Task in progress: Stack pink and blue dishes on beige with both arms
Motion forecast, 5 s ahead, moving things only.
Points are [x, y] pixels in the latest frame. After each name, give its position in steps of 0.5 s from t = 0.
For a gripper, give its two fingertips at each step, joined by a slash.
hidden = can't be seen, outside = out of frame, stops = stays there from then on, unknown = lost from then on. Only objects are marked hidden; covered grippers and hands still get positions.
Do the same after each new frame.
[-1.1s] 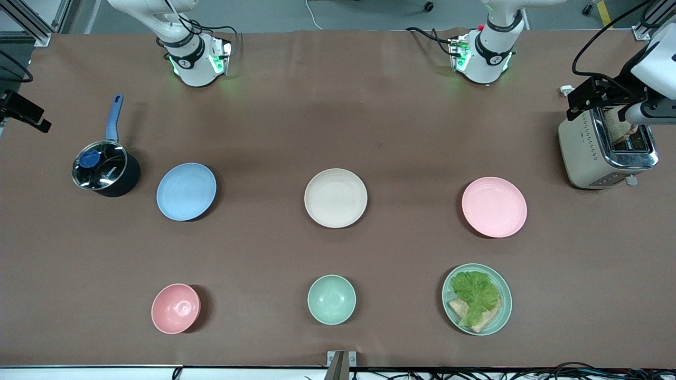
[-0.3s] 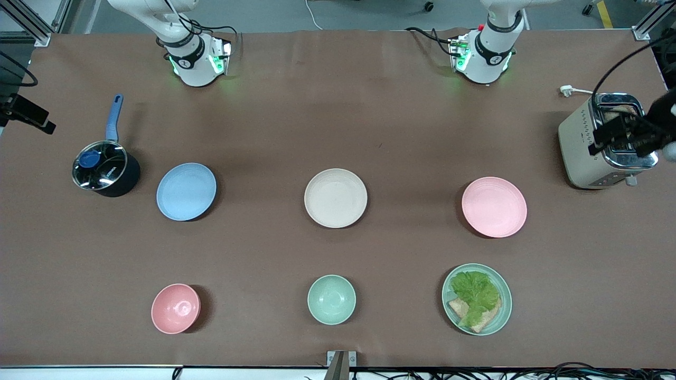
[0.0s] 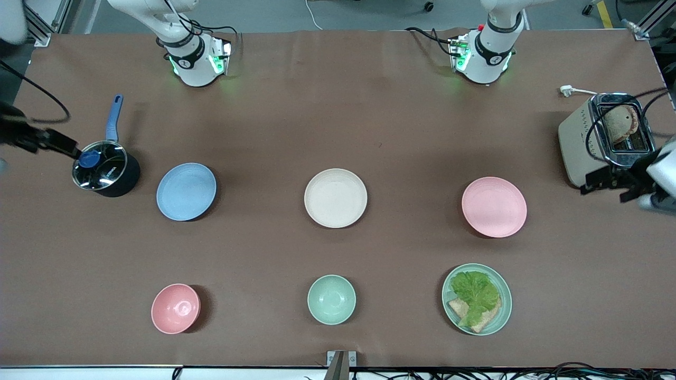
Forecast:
pink plate: [494, 207] [494, 207] [494, 207] [492, 211] [455, 213] [381, 204] [347, 203] [343, 198] [340, 195] stops
blue plate: [187, 191] [187, 191] [187, 191] [187, 191] [187, 191] [186, 193] [185, 198] [197, 204] [227, 205] [274, 202] [320, 199]
robot's left gripper: [583, 191]/[620, 198] [537, 218]/[564, 228] [518, 221]/[530, 226] [519, 223]/[521, 224] [500, 225]/[501, 225] [399, 199]/[401, 199] [375, 200]/[377, 200] [371, 193]/[373, 193] [364, 196]/[380, 195] [414, 217]/[448, 213] [498, 189]/[539, 181]
robot's right gripper: [39, 149]/[77, 155] [103, 194]/[134, 195] [132, 210]/[157, 203] [140, 211]/[161, 203] [154, 205]/[168, 200] [163, 203]/[169, 200] [151, 204]/[152, 204] [142, 206]/[143, 206] [194, 209]/[195, 209] [255, 202]/[256, 203] [294, 194]/[295, 195]

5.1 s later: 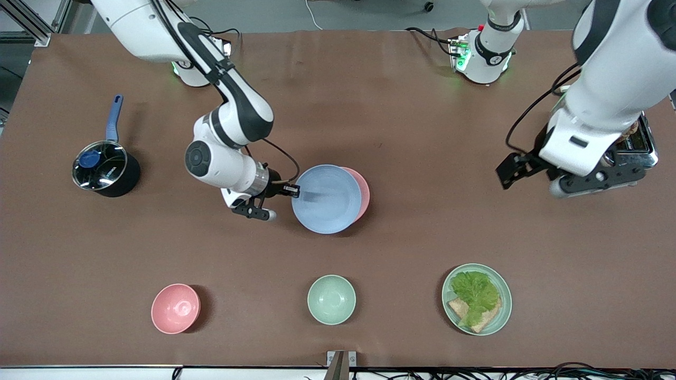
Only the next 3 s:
robot's left gripper: [505, 184]/[547, 176] [559, 137]/[608, 134] [569, 126]/[618, 126] [563, 123]/[611, 122] [571, 124]/[618, 123] stops
robot's right gripper: [296, 194]/[297, 194] [307, 187]/[308, 187] [307, 187]/[310, 188] [282, 189]/[303, 192] [135, 181]/[166, 192] [7, 147]/[48, 159] outside/[35, 146]

